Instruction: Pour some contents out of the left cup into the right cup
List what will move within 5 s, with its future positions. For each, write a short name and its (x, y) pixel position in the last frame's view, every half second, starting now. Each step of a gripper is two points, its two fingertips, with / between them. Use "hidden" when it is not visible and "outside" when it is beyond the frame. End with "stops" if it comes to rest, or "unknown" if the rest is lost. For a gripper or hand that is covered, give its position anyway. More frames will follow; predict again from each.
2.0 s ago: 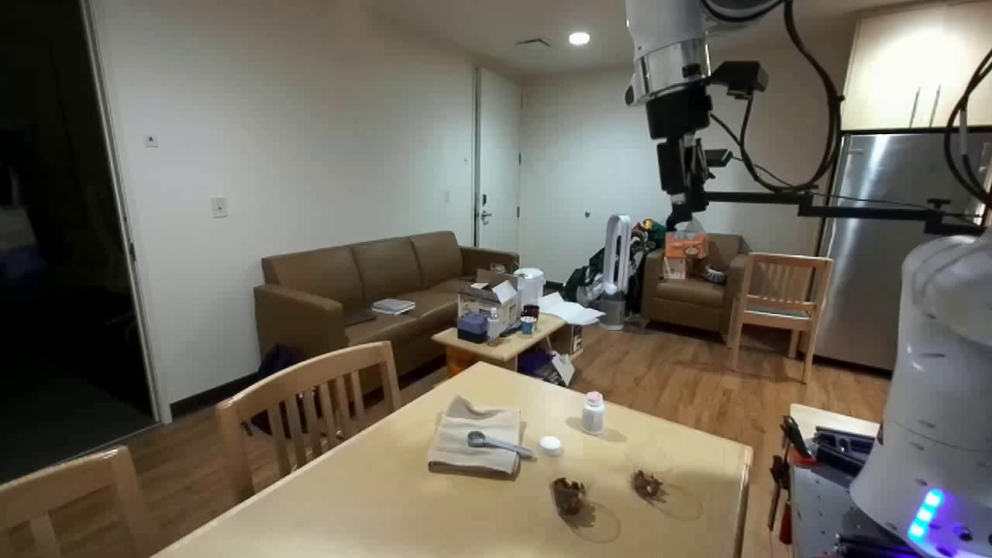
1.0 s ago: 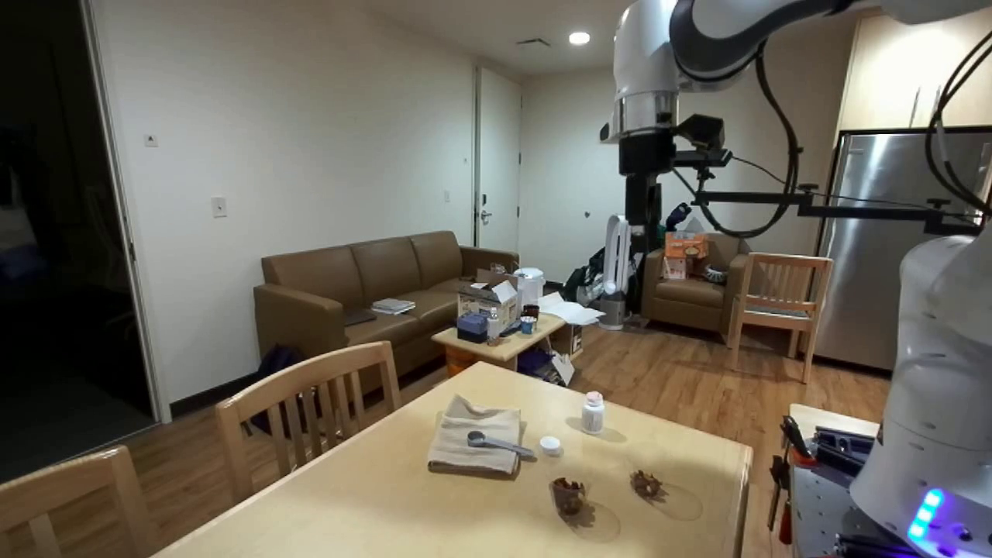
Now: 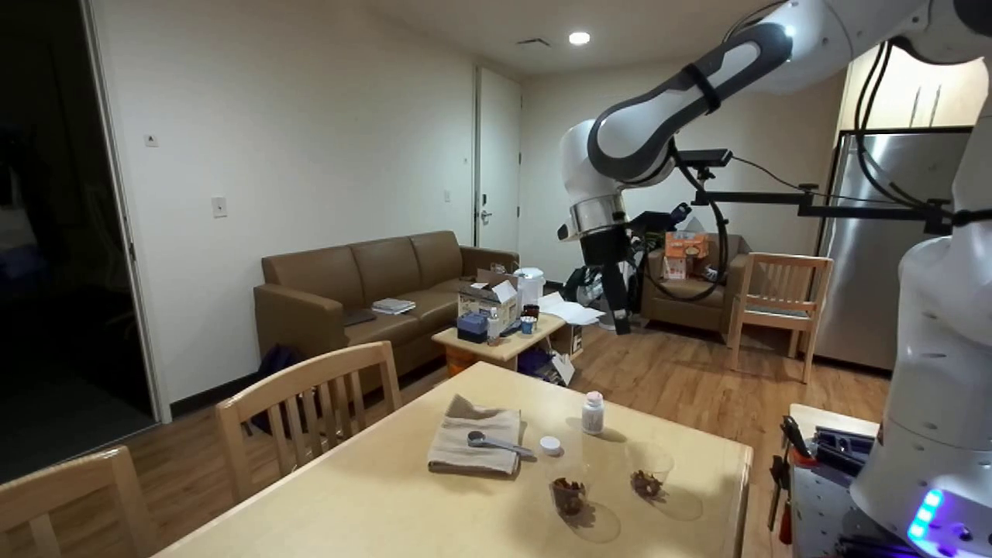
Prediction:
gripper: (624, 329)/(624, 334) (618, 344)/(627, 357) (583, 398)/(607, 421) (572, 408)/(598, 433) (547, 409)/(568, 435) (556, 422)/(569, 446) (562, 423)/(574, 449) (545, 434)/(565, 463) (533, 450)/(560, 477) (540, 456)/(576, 474) (538, 455)/(577, 467)

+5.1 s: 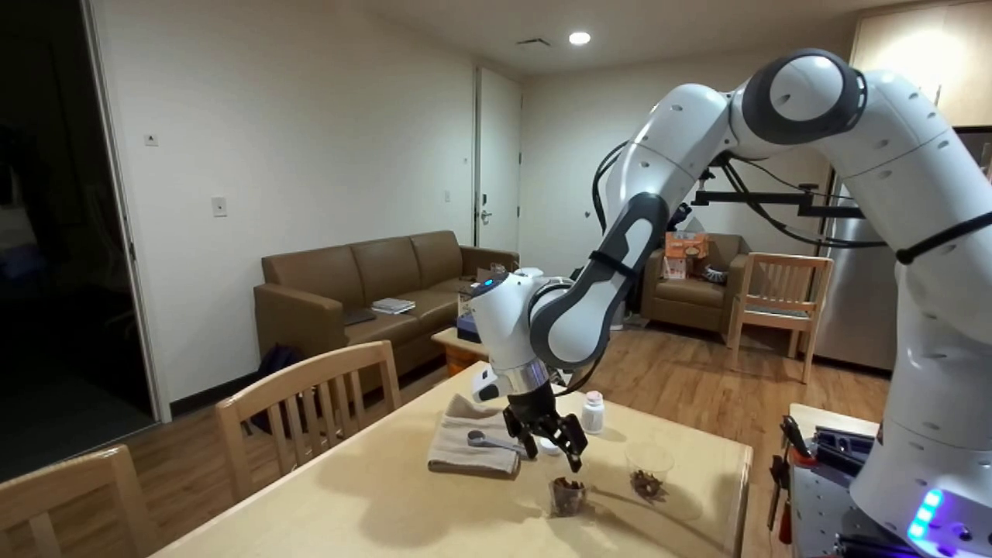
clear plastic cup with brown pieces: (567, 487) (571, 484) (579, 480) (580, 480) (580, 479) (580, 479) (580, 479) (580, 479) (576, 477) (573, 462) (572, 440)
gripper: (536, 455)/(575, 468) (506, 479)/(550, 489) (508, 482)/(555, 486) (510, 472)/(555, 476) (507, 455)/(551, 460) (521, 457)/(566, 460) (528, 465)/(573, 466) (533, 470)/(573, 471) (546, 478)/(565, 479) (558, 472)/(559, 472) (552, 450)/(554, 451)

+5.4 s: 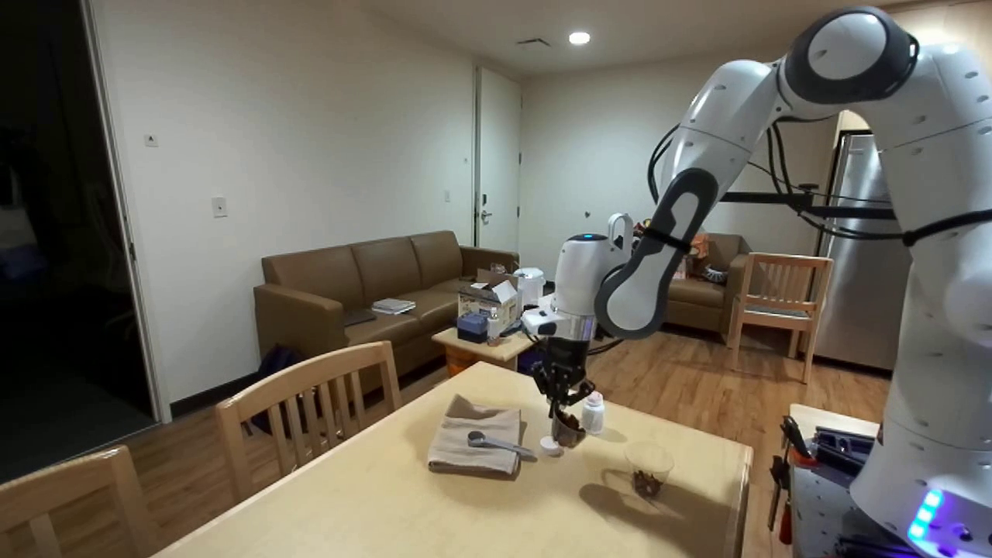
clear plastic cup with brown pieces: (572, 422) (590, 421) (608, 421) (623, 420) (616, 418) (606, 414) (608, 411) (609, 404) (600, 388) (590, 372) (580, 358)
gripper: (553, 417)/(555, 418) (586, 383)/(587, 384) (604, 410)/(605, 411) (604, 412)/(605, 413) (601, 411)/(603, 412) (582, 408)/(583, 409) (598, 401)/(599, 402) (597, 398)/(598, 399) (582, 375)/(583, 376) (576, 366)/(577, 367) (563, 347)/(564, 348)

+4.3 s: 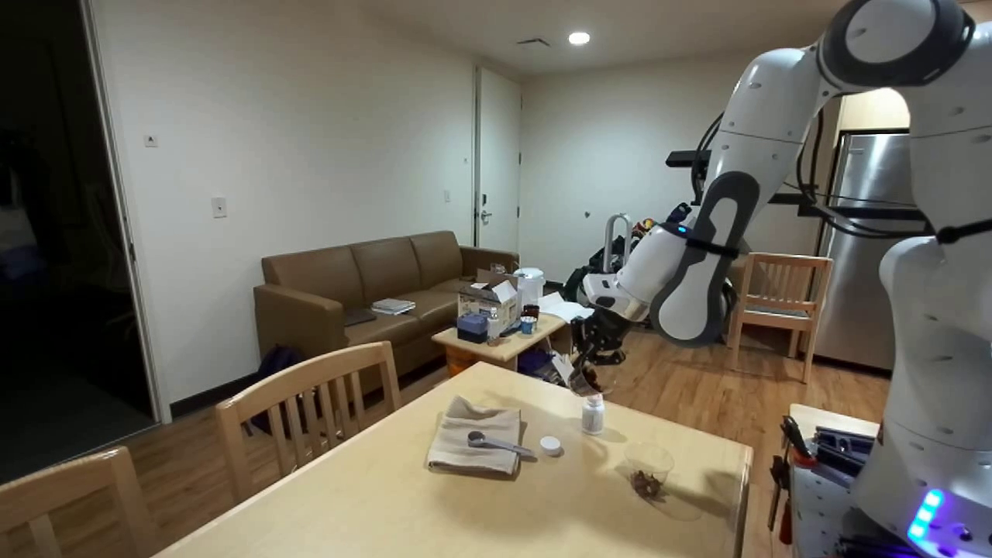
clear plastic cup with brown pieces: (594, 377) (583, 363) (580, 354) (580, 350) (580, 343) (584, 340) (589, 342) (594, 348) (599, 357) stops
gripper: (576, 367)/(577, 368) (570, 357)/(571, 359) (563, 339)/(564, 340) (563, 339)/(564, 341) (560, 329)/(561, 330) (574, 327)/(575, 328) (575, 326)/(576, 328) (584, 335)/(586, 336) (585, 343)/(586, 344) stops

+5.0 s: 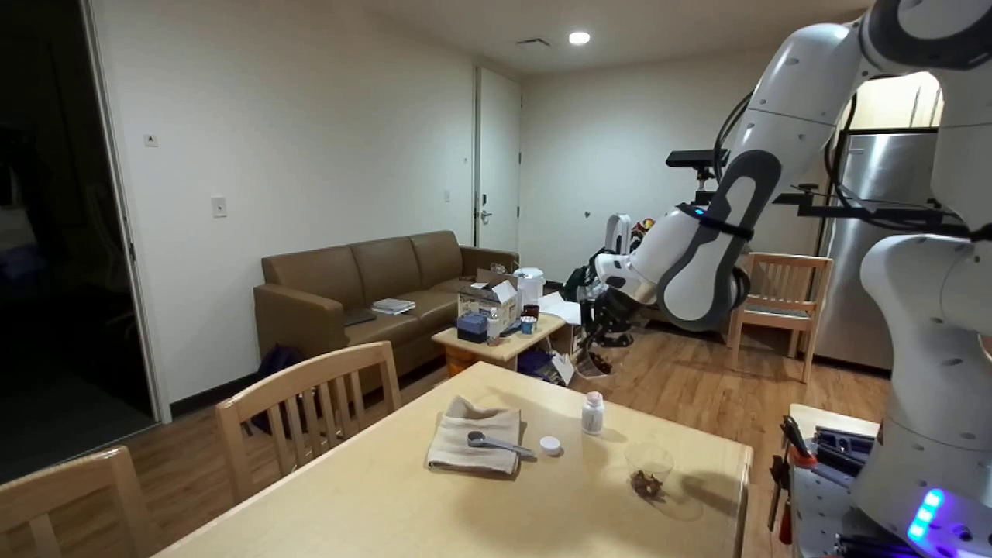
clear plastic cup with brown pieces: (597, 363) (600, 367) (598, 333) (596, 322) (587, 317) (578, 315) (572, 315) (572, 321) stops
gripper: (583, 348)/(584, 349) (584, 353)/(585, 354) (586, 318)/(587, 320) (583, 306)/(584, 308) (583, 306)/(584, 308) (567, 301)/(568, 302) (558, 300)/(559, 301) (556, 303)/(557, 304) (564, 313)/(566, 314) stops

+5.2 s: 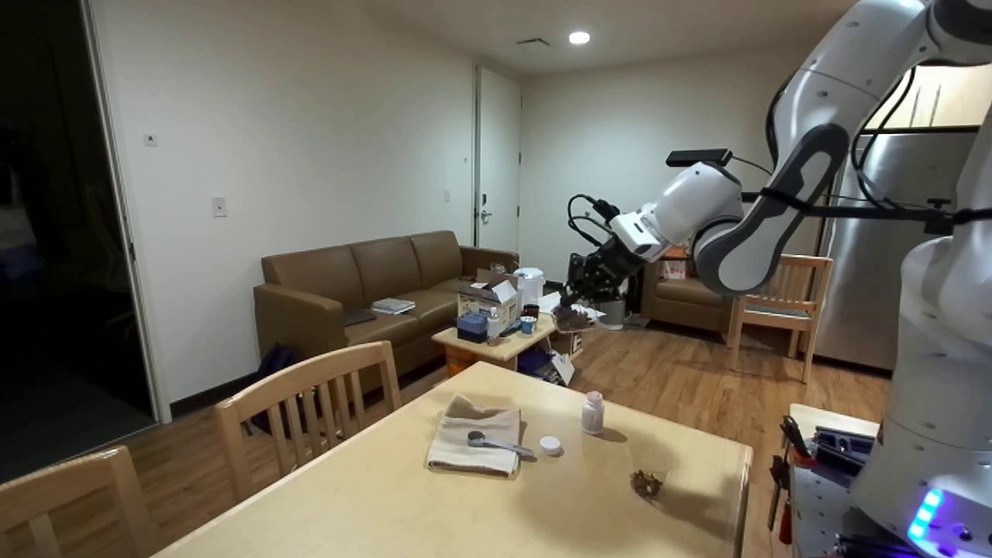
clear plastic cup with brown pieces: (575, 316) (563, 268) (570, 239) (570, 239) (564, 245) (566, 233) (564, 223) (555, 220) (555, 219) (561, 248) (583, 288)
gripper: (562, 305)/(564, 306) (551, 252)/(552, 253) (563, 222)/(564, 224) (563, 224)/(563, 225) (557, 228)/(558, 230) (564, 210)/(565, 212) (560, 204)/(560, 206) (551, 200)/(552, 202) (550, 199)/(551, 201) (553, 232)/(554, 233) (578, 281)/(579, 282)

